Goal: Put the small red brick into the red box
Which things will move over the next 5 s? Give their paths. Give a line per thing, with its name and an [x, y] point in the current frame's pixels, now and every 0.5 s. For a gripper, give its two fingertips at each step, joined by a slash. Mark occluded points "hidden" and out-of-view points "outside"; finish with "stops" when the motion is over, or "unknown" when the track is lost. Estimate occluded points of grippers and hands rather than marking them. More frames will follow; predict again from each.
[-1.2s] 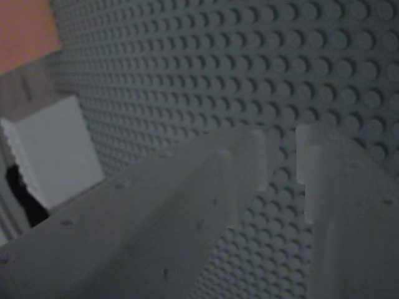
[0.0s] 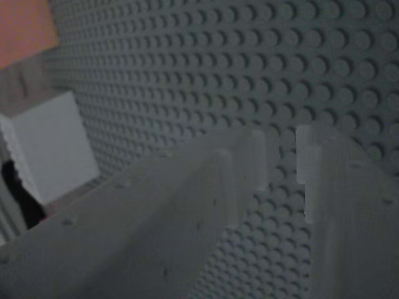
small red brick: hidden hidden [130, 93] [164, 74] [204, 66] [230, 114] [230, 149] [241, 149] [255, 142] [263, 137] [263, 137]
white gripper: [273, 138]/[300, 135] [273, 138]/[300, 135] [242, 135]/[300, 134] [201, 134]/[300, 134] [168, 133]/[300, 134] [178, 132]/[300, 134] [182, 132]/[300, 134] [199, 133]/[301, 134] [220, 133]/[301, 134] [232, 134]/[301, 134] [232, 134]/[301, 134]

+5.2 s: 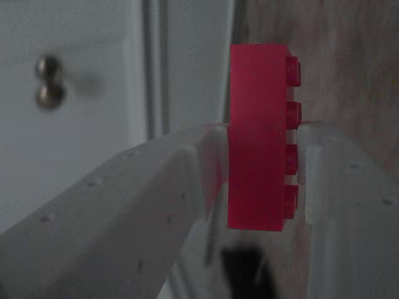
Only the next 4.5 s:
white gripper: [232, 134]/[301, 134] [226, 133]/[301, 134] [221, 133]/[301, 134] [227, 134]/[300, 134] [269, 137]/[300, 134] [272, 138]/[300, 134] stops

